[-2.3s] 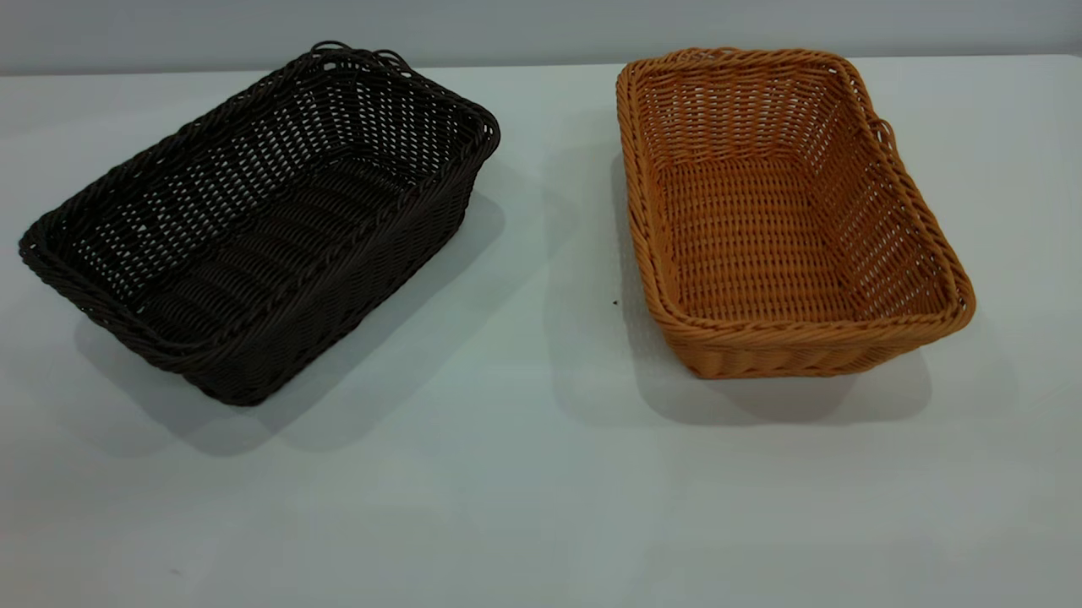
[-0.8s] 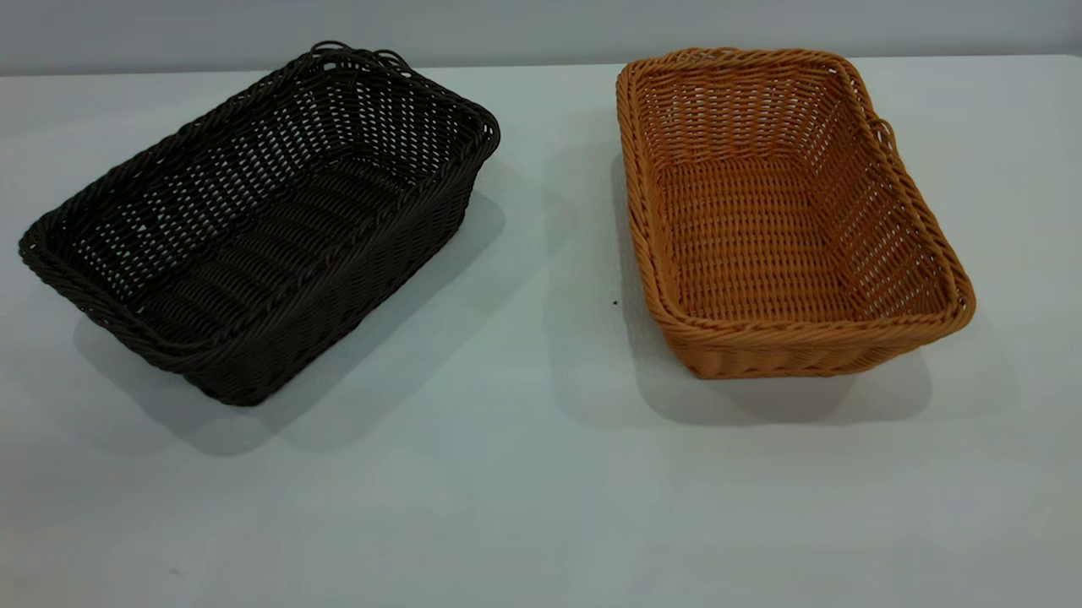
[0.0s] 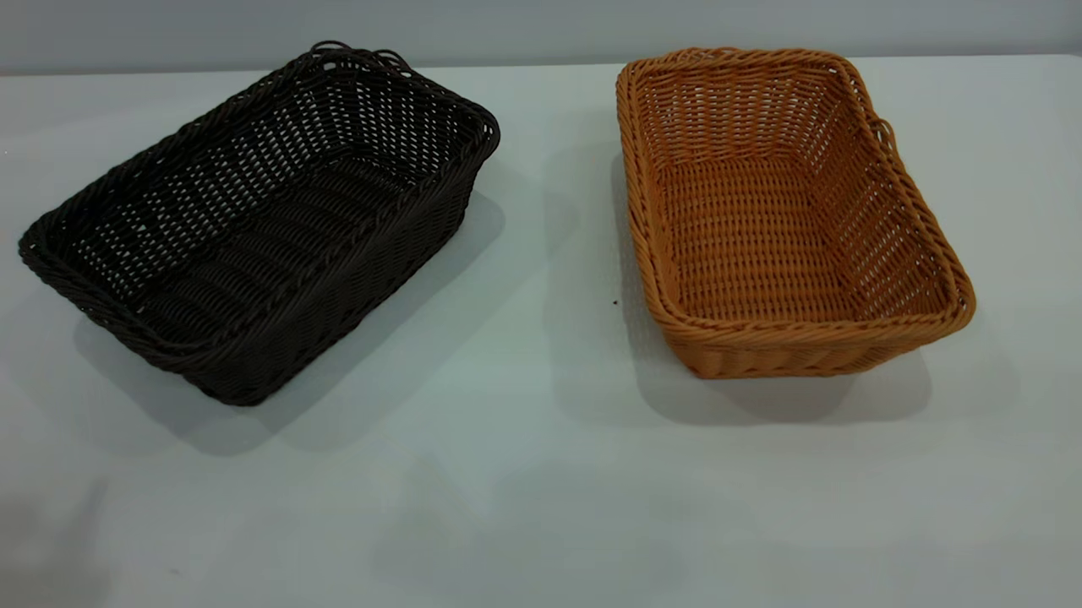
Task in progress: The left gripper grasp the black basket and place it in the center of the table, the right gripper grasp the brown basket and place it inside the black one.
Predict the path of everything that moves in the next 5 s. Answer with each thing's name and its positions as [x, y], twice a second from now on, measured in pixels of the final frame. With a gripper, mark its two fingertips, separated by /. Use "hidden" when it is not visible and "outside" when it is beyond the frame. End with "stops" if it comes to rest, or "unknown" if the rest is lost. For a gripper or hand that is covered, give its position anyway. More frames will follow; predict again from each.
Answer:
black wicker basket: [264, 223] [264, 223] [264, 223] [264, 223] [266, 220] [269, 209] [272, 197] [275, 197] [328, 219] [454, 257] [524, 288]
brown wicker basket: [781, 215] [781, 215] [781, 215] [781, 215] [781, 214] [778, 213] [776, 212] [788, 186] [838, 97] [878, 19] [868, 14]
robot's left gripper: outside outside [171, 79]/[225, 102] [209, 147]/[255, 171] [238, 185]/[245, 189] [243, 150]/[250, 153] [244, 151]/[250, 154] [246, 156]/[252, 160] [334, 160]/[337, 167] [530, 186]/[528, 194] [560, 199]/[563, 233]
robot's right gripper: outside outside outside outside [968, 148]/[1049, 221] [770, 285]/[835, 358] [770, 302]/[814, 374] [853, 308]/[868, 328] [1010, 102]/[1014, 110] [1044, 31]/[1048, 39] [1035, 25]/[1038, 33]

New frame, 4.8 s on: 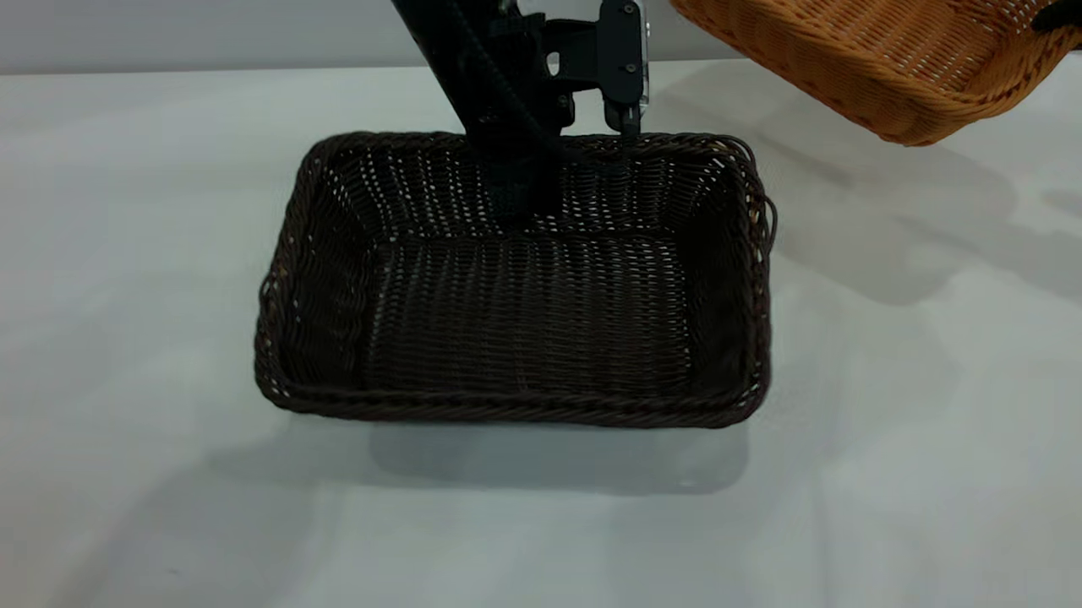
brown wicker basket: [872, 17] [859, 14] [799, 36] [627, 124] [507, 201] [517, 226] [526, 247] stops
robot's left gripper: [558, 203]/[558, 214] [563, 160]/[569, 210] outside/[337, 32] outside outside outside outside outside outside outside outside
robot's right gripper: [1040, 29]/[1043, 37] [1029, 22]/[1032, 30] [1010, 43]/[1013, 52] [847, 85]/[853, 93] [716, 164]/[724, 169] [728, 201]/[737, 206] [704, 181]/[757, 211] outside outside outside outside

